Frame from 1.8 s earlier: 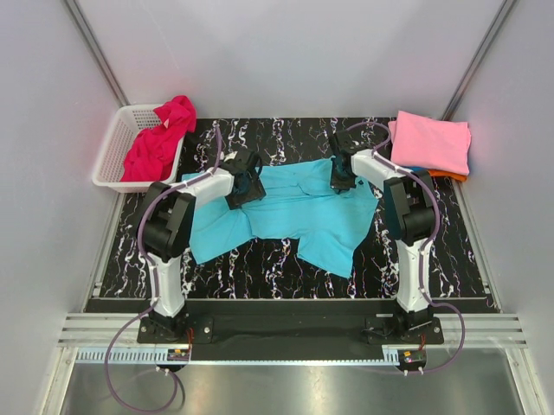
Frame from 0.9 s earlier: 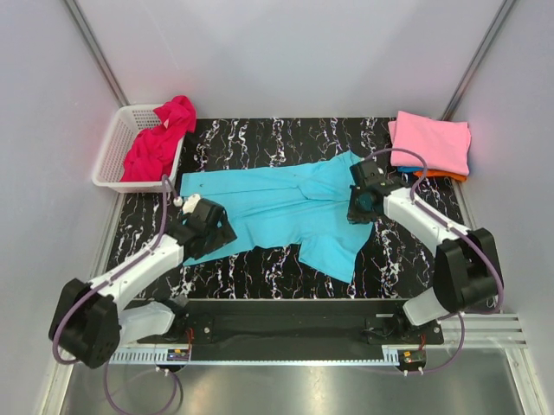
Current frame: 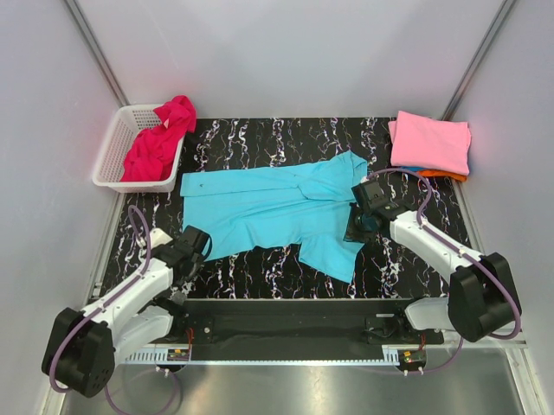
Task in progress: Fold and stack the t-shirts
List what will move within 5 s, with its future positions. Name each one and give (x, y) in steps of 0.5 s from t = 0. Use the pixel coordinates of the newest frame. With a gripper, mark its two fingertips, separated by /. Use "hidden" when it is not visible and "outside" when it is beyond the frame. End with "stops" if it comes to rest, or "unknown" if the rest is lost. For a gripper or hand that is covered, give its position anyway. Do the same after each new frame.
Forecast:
robot's left gripper: (181, 276)/(193, 261) (184, 269)/(191, 261) (188, 263)/(188, 263) (187, 254)/(187, 254) (186, 255)/(186, 255) (186, 254)/(186, 254) (186, 254)/(186, 254) (186, 252)/(186, 252) stops
robot's right gripper: (344, 238)/(346, 239) (344, 241)/(345, 241) (347, 252)/(347, 252) (350, 260)/(352, 261) (355, 263)/(357, 264) (353, 273)/(361, 279) (346, 280)/(355, 286) (339, 269)/(349, 275) (343, 266)/(351, 272) (347, 273)/(354, 280) (346, 277)/(350, 281)

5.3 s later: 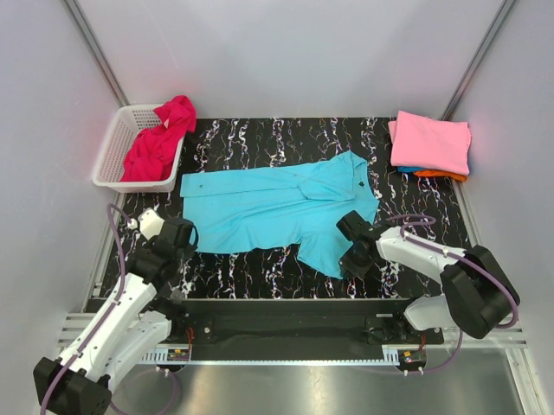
robot's left gripper: (186, 248)/(186, 248) (185, 246)/(185, 246) (181, 253)/(181, 253) (181, 250)/(181, 250) (182, 232)/(182, 232) (184, 225)/(184, 225) (179, 213)/(179, 213) (183, 207)/(183, 207) (173, 208)/(192, 189) (203, 221)/(222, 206) (202, 228)/(222, 212)
robot's right gripper: (344, 276)/(344, 276) (358, 265)/(358, 265) (378, 265)/(378, 265) (372, 246)/(372, 246) (366, 209)/(366, 209) (368, 188)/(368, 188) (360, 169)/(360, 169) (353, 164)/(353, 164) (346, 158)/(359, 161) (328, 193)/(334, 195) (322, 200)/(328, 202)

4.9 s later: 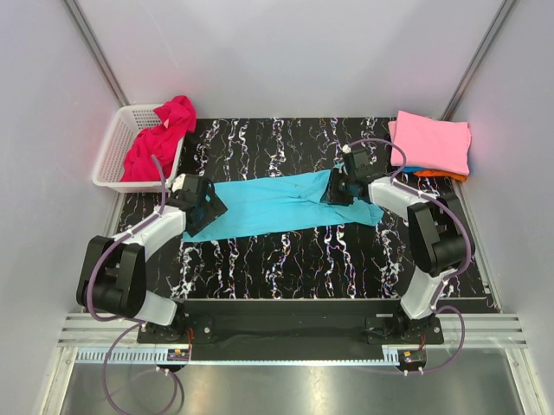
robot's left gripper: (202, 227)/(222, 212) (202, 228)/(222, 213) (201, 229)/(221, 213) (200, 230)/(221, 215) (200, 226)/(221, 211) (202, 224)/(223, 210) (204, 225)/(225, 212) (203, 236)/(224, 223) (202, 237)/(222, 222) (200, 237)/(221, 222) (198, 242)/(219, 227)
robot's right gripper: (321, 200)/(328, 202) (323, 198)/(330, 200) (325, 198)/(325, 198) (315, 179)/(315, 179) (301, 174)/(308, 175) (309, 160)/(332, 161) (326, 180)/(350, 185) (327, 199)/(349, 205) (349, 199)/(370, 209) (359, 207)/(360, 207) (364, 203)/(371, 206)

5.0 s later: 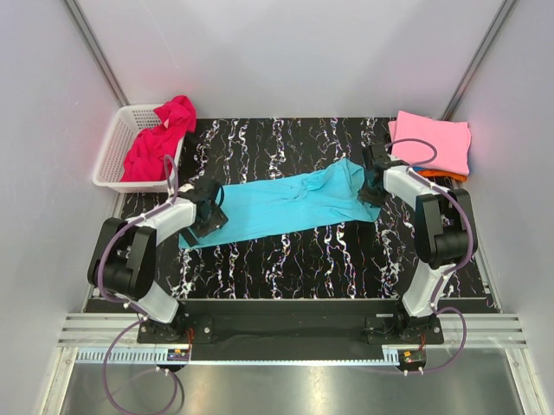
robot's left gripper: (197, 243)/(219, 228) (196, 246)/(217, 231) (196, 246)/(218, 231) (197, 246)/(219, 232) (197, 246)/(219, 232) (198, 246)/(219, 232) (198, 246)/(220, 232) (199, 246)/(221, 232) (197, 233)/(221, 220) (189, 224)/(212, 211) (192, 234)/(215, 221)
robot's right gripper: (364, 203)/(371, 206) (365, 204)/(372, 207) (361, 205)/(368, 208) (360, 205)/(367, 208) (361, 210)/(362, 211) (369, 205)/(369, 205) (367, 198)/(367, 198) (366, 183)/(377, 186) (333, 203)/(344, 206) (326, 210)/(337, 213) (328, 194)/(341, 197)

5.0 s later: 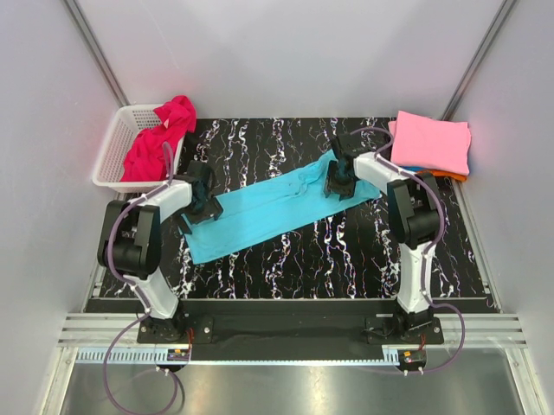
turquoise t-shirt: (278, 206) (280, 205) (280, 205) (280, 205) (279, 205) (279, 205) (280, 206) (287, 215) (296, 226) stops
robot's left gripper: (192, 232)/(215, 219) (205, 257)/(230, 246) (209, 265)/(235, 255) (199, 233)/(226, 221) (197, 234)/(223, 219) (192, 239)/(216, 223) (188, 239)/(211, 222) (188, 239)/(212, 223) (221, 209)/(243, 196) (298, 180)/(320, 175) (299, 179)/(321, 171)
robot's right gripper: (328, 195)/(340, 199) (326, 180)/(340, 180) (328, 174)/(341, 173) (331, 145)/(344, 144) (276, 216)/(288, 213) (251, 240)/(263, 237) (246, 253)/(261, 250) (264, 267)/(278, 265) (294, 283)/(310, 281) (306, 266)/(323, 267) (313, 267)/(333, 268)

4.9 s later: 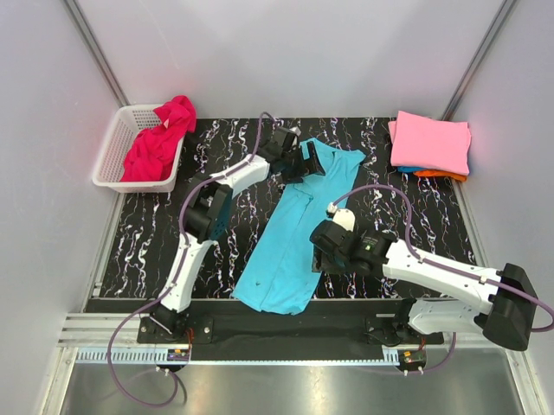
turquoise t-shirt: (298, 227) (290, 224) (278, 215) (272, 209) stops
robot's left gripper: (303, 179)/(324, 172) (281, 172)/(304, 162) (256, 165)/(277, 152) (246, 161)/(265, 147) (234, 155)/(255, 143) (207, 211)/(229, 195) (218, 262)/(236, 245) (229, 270)/(243, 252) (226, 283)/(237, 269) (226, 282)/(230, 278) (226, 283)/(231, 278)
robot's right gripper: (312, 266)/(331, 267) (313, 271)/(334, 271) (297, 272)/(317, 270) (292, 267)/(312, 264) (301, 261)/(325, 260) (307, 281)/(322, 282) (295, 281)/(310, 284) (291, 275)/(304, 278) stops

